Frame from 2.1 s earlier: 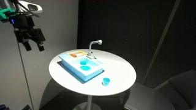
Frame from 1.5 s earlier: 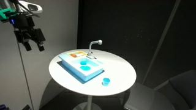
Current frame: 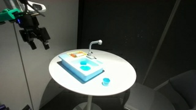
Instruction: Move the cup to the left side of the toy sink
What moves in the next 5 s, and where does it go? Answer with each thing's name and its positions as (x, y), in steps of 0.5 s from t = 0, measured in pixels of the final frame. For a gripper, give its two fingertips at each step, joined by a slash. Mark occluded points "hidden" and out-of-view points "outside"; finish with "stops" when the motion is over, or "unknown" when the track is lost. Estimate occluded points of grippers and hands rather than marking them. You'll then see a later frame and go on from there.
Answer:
gripper: (47, 50)/(35, 50) (58, 45)/(46, 45) (65, 43)/(53, 43) (68, 41)/(57, 38) (72, 45)/(62, 39) (73, 54)/(66, 47) (74, 62)/(68, 53) (82, 64)/(75, 55) (95, 65)/(87, 57) (106, 68)/(96, 61) (114, 74)/(103, 67)

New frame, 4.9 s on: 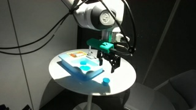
gripper: (112, 72)/(101, 66) (117, 74)/(106, 68) (116, 74)/(105, 69) (114, 77)/(104, 72) (114, 82)/(104, 75) (116, 84)/(106, 77) (119, 85)/(108, 78) (117, 87)/(107, 80) (117, 89)/(107, 82) (114, 88)/(109, 84) (111, 86)/(110, 86)

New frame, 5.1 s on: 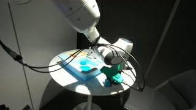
small blue cup: (108, 82) (108, 79) (104, 70) (99, 60) (86, 58) (72, 55) (59, 53) (51, 49) (54, 45) (59, 46) (57, 49)
gripper: (111, 86)/(110, 86) (111, 83)/(110, 82) (107, 73)/(106, 72) (103, 63)/(102, 62) (89, 60)/(89, 60) (76, 57)/(75, 57) (63, 54)/(63, 54) (55, 51)/(54, 51) (58, 46)/(57, 46) (65, 47)/(64, 47) (62, 51)/(61, 51)

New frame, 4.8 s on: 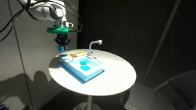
small blue cup: (61, 48) (52, 51) (50, 50) (48, 50) (48, 50) (49, 51) (50, 51) (52, 51) (54, 51) (55, 52) (55, 54)
gripper: (65, 50)/(64, 50) (56, 52)/(56, 52) (56, 52)/(55, 52) (52, 51)/(52, 51) (52, 51)/(51, 51) (52, 52)/(52, 52) (54, 52)/(53, 52) (56, 52)/(56, 52) (58, 52)/(57, 52) (58, 52)/(58, 52) (58, 55)/(57, 55)

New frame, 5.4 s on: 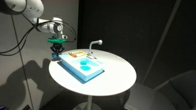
gripper: (58, 56)/(57, 56) (58, 56)/(58, 56) (58, 58)/(58, 58) (59, 57)/(59, 57) (60, 57)/(59, 57) (62, 57)/(57, 58) (64, 56)/(55, 57) (64, 55)/(55, 55) (63, 51)/(54, 52) (62, 49)/(53, 49) (61, 47)/(52, 47)

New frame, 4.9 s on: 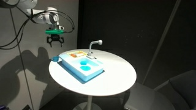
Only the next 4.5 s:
gripper: (61, 47)/(52, 47) (60, 45)/(50, 45) (58, 44)/(48, 43) (58, 43)/(48, 42) (56, 44)/(47, 42) (53, 46)/(43, 44) (50, 48)/(40, 45) (50, 54)/(41, 50) (49, 59)/(41, 54) (47, 54)/(41, 50)

